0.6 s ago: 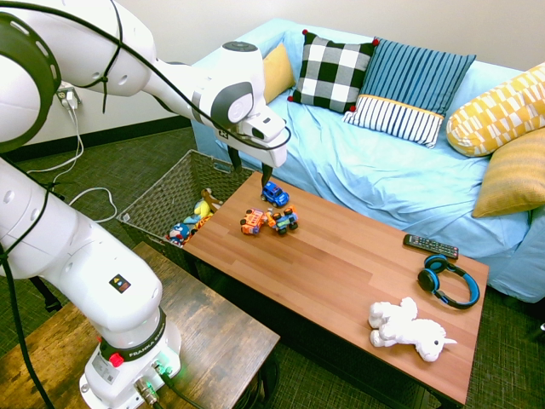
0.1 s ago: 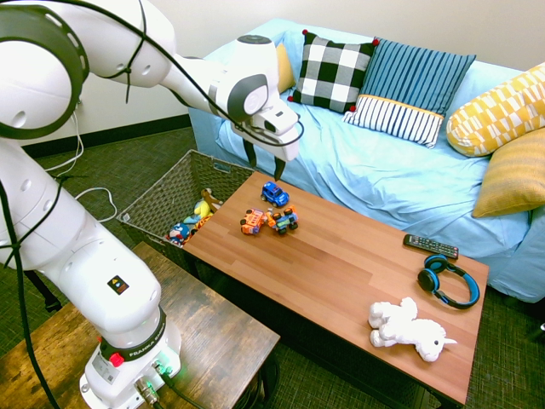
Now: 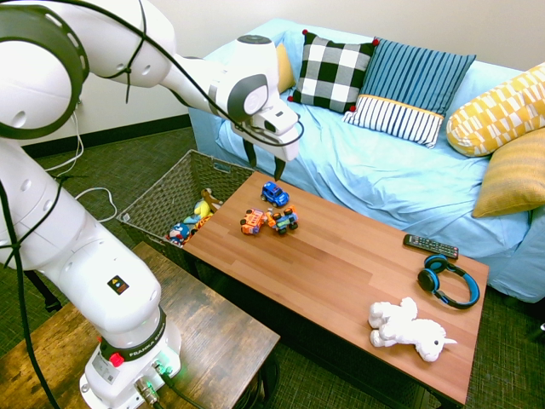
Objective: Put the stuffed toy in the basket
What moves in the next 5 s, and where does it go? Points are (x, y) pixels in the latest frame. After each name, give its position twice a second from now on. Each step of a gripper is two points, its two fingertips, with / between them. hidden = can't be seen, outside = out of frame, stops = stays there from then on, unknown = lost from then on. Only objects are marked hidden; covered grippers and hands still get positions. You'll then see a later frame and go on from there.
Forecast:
white stuffed unicorn: (410, 330) (410, 330) (410, 330) (410, 330) (410, 330) (410, 330) (410, 329) (412, 327) (414, 307) (405, 257) (380, 213)
gripper: (282, 179)/(261, 166) (349, 207)/(330, 188) (395, 260)/(378, 236) (420, 289)/(413, 262) (430, 321)/(430, 296) (425, 346)/(425, 323) (423, 350)/(423, 326) (421, 346)/(421, 328) (425, 321)/(425, 312) (424, 261)/(423, 257) (391, 210)/(390, 207)

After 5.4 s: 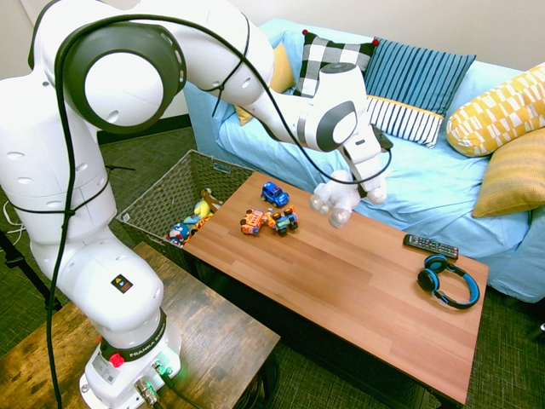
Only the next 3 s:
white stuffed unicorn: (348, 193) (304, 162) (243, 139) (222, 139) (205, 149) (189, 160) (177, 168)
gripper: (363, 194)/(360, 190) (316, 157)/(313, 155) (257, 135)/(255, 133) (233, 134)/(230, 132) (199, 131)/(197, 129) (187, 156)/(184, 154) (188, 163)/(185, 161)

